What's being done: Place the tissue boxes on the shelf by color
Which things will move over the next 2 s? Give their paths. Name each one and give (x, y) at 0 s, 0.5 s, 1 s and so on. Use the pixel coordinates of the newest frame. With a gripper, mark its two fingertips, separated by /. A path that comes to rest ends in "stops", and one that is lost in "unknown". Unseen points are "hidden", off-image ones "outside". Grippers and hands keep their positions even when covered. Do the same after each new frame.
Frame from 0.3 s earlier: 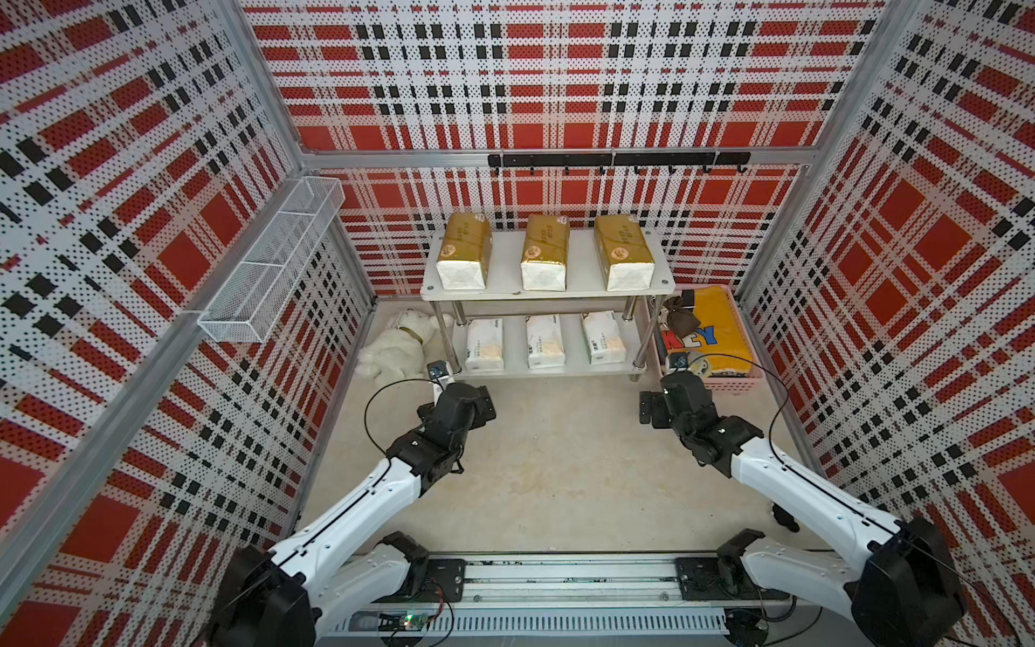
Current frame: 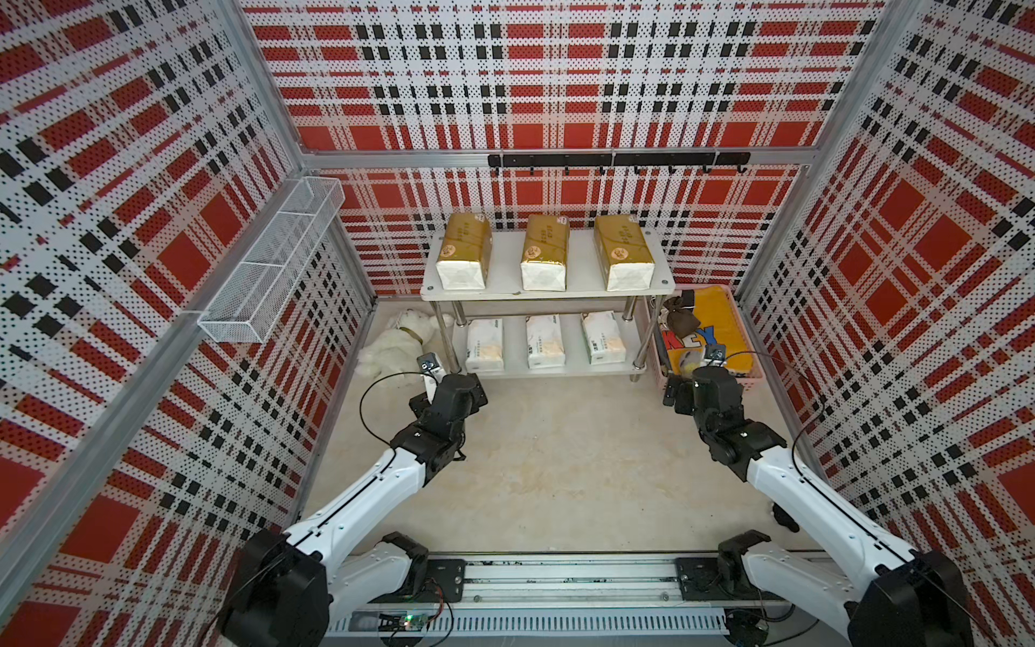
robot's left gripper: (430, 393)/(470, 377) (400, 394)/(441, 378) (392, 389)/(432, 377) (395, 382)/(437, 372) (395, 380)/(436, 371)

